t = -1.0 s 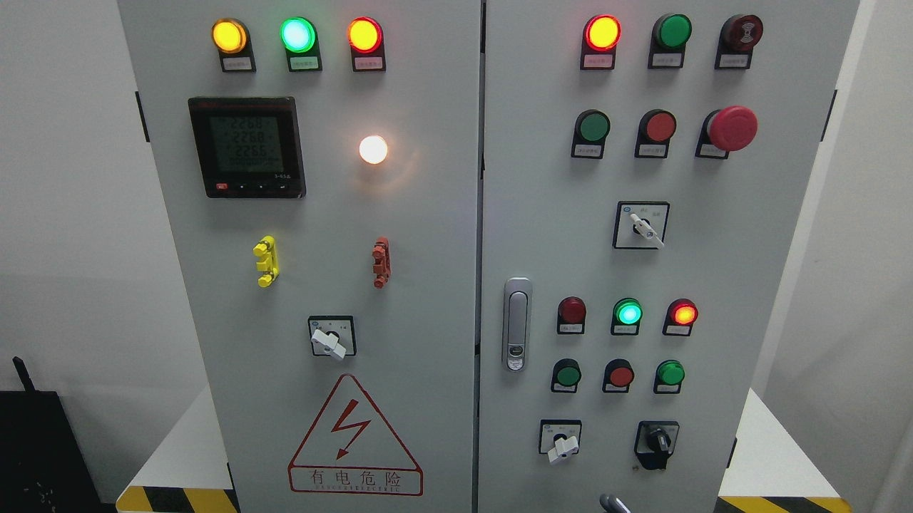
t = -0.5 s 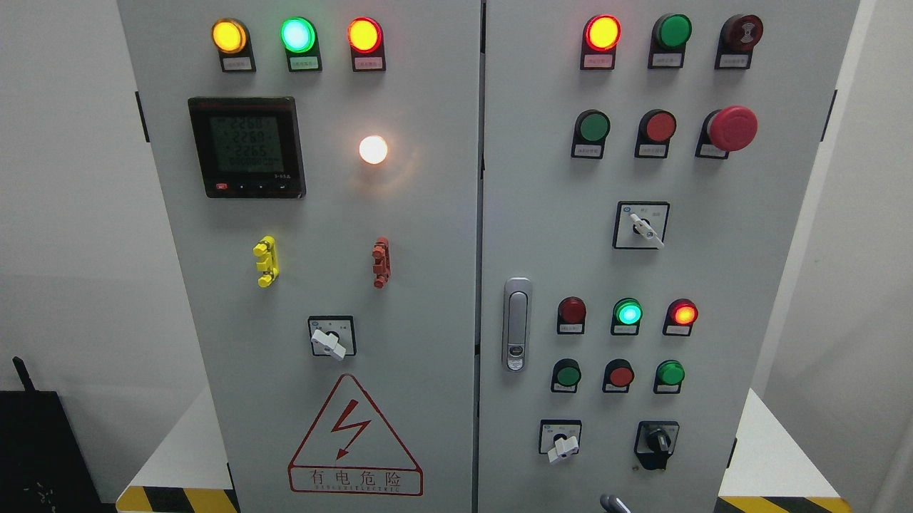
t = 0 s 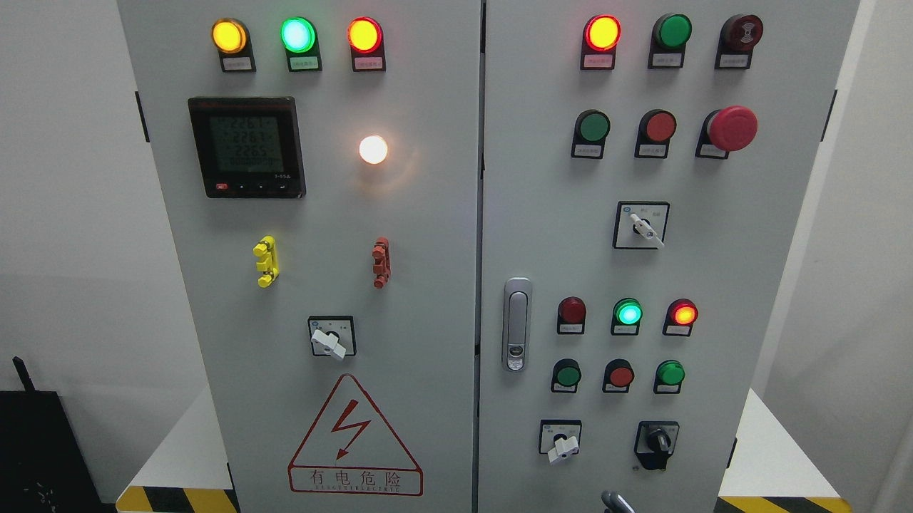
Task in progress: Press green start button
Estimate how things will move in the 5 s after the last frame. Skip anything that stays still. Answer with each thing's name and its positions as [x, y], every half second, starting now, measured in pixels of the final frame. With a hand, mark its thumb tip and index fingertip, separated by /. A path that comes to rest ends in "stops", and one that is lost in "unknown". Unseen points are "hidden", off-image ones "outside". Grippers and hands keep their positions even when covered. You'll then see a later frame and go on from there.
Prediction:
five-fingered robot hand: [593, 512]/[606, 496] [588, 512]/[606, 479] [579, 512]/[605, 462] [572, 512]/[602, 441] [569, 504]/[599, 424] [567, 488]/[596, 409] [566, 472]/[594, 395] [561, 462]/[584, 388] [555, 456]/[574, 382] [552, 452]/[571, 378] [551, 448]/[570, 375]

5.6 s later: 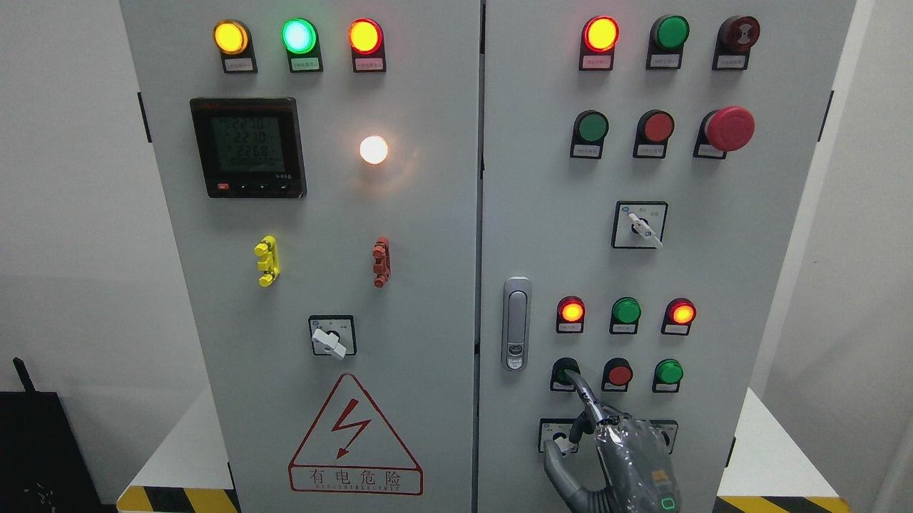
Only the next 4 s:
five-fingered robot hand: [549, 443]/[568, 372] [547, 446]/[564, 375] [549, 453]/[564, 381] [558, 457]/[573, 386] [575, 463]/[591, 394] [584, 475]/[605, 406] [592, 485]/[608, 415] [599, 495]/[602, 419] [603, 500]/[599, 422]

